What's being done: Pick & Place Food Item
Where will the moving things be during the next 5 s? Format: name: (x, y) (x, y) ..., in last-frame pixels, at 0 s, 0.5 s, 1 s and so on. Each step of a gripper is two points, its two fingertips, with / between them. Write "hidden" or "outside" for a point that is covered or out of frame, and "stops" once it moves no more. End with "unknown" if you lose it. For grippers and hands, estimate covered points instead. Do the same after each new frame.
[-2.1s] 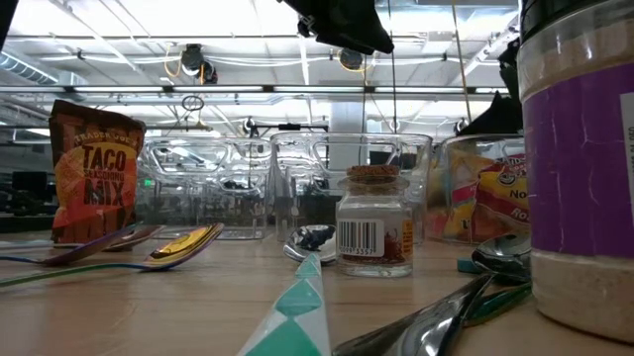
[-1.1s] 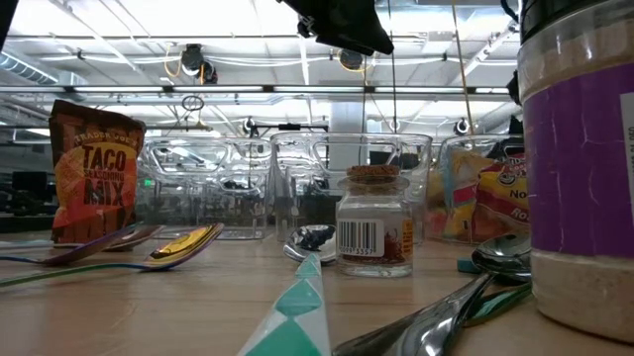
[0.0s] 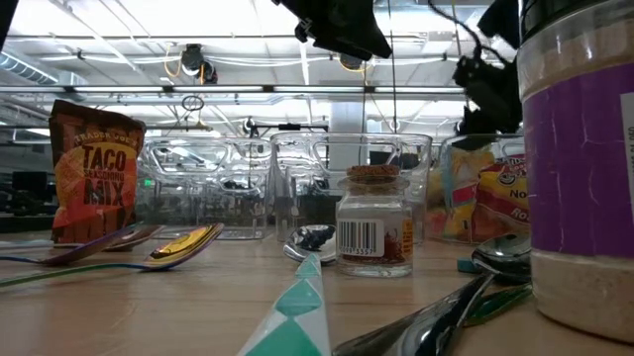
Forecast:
robot's left gripper: (370, 57)/(389, 55) (369, 60)/(387, 58) (367, 63)/(385, 62) (365, 66)/(383, 64) (345, 49)/(354, 37) (271, 15)/outside (259, 15)/outside (259, 15)/outside (259, 15)/outside (259, 17)/outside outside
robot's right gripper: (446, 166)/(446, 166) (459, 183)/(459, 183) (457, 156)/(457, 156) (467, 144)/(467, 144) (477, 123)/(477, 123) (487, 111)/(487, 111) (506, 86)/(506, 86) (512, 81)/(512, 81) (512, 97)/(512, 97) stops

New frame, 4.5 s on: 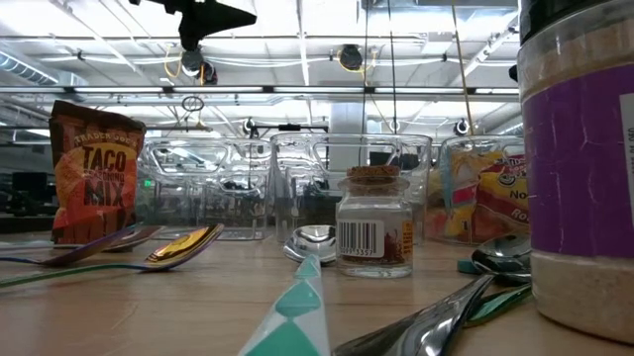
taco seasoning packet: (96, 175) (96, 175) (96, 175) (96, 175) (96, 175) (79, 175) (139, 118) (209, 78) (235, 98) (220, 146) (207, 172)
robot's left gripper: (259, 17)/outside outside (150, 66)/(167, 36) (73, 120)/(98, 104) (61, 126)/(78, 117) (64, 121)/(64, 121) (98, 71)/(98, 71) (206, 8)/(206, 8) (217, 69)/(217, 69) (208, 105)/(208, 105) (187, 160)/(188, 160)

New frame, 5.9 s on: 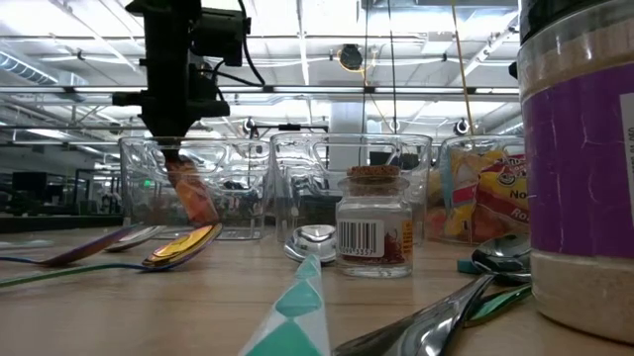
taco seasoning packet: (193, 192) (201, 192) (206, 193) stops
green spice jar: hidden hidden hidden hidden hidden hidden hidden hidden hidden (10, 127) (129, 70)
robot's left gripper: (168, 161)/(169, 162) (177, 161)/(181, 162) (174, 154)/(189, 155) (137, 94)/(153, 83) outside/(17, 46) outside outside outside outside outside (119, 43)/(145, 31)

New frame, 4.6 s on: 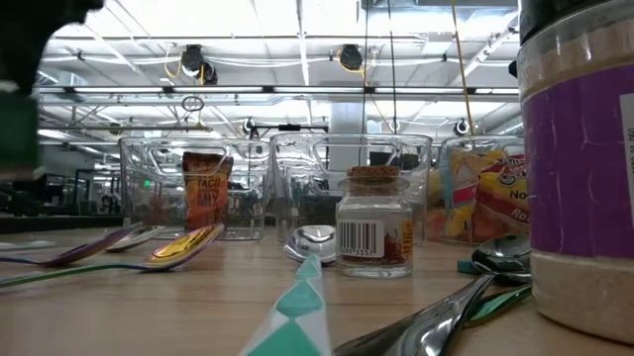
green spice jar: (10, 127) (158, 55) (211, 82) (235, 122) (243, 162) (251, 180) (253, 186) (255, 192) (255, 198) stops
robot's left gripper: outside/(13, 92) (140, 43)/(164, 31) (210, 68)/(229, 57) (227, 109)/(246, 104) (230, 153)/(249, 153) (244, 167)/(264, 166) (247, 174)/(267, 174) (248, 172)/(272, 170) (254, 127)/(277, 117) (158, 56)/(183, 35) outside

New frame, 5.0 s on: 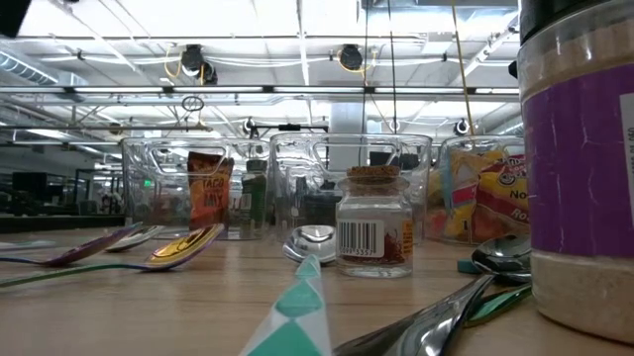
robot's left gripper: outside outside outside outside outside outside/(5, 69) outside/(12, 12) (5, 88)/(32, 24) outside/(6, 39) outside outside

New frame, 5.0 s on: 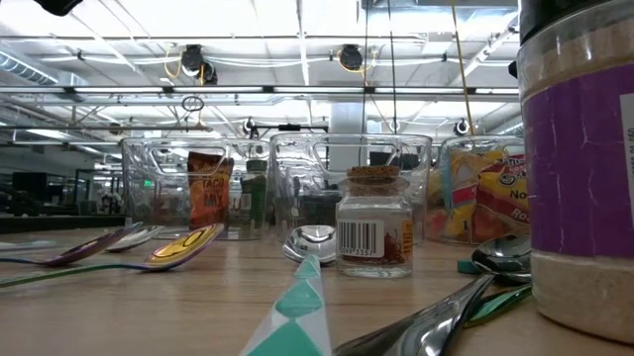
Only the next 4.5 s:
spice bottle with black and white label: hidden hidden hidden hidden hidden hidden (48, 112) (112, 140) (176, 169) (201, 185)
robot's left gripper: outside outside outside outside outside outside (77, 50)/(106, 11) (167, 72)/(192, 52) (188, 139)/(211, 133) (189, 169)/(210, 169)

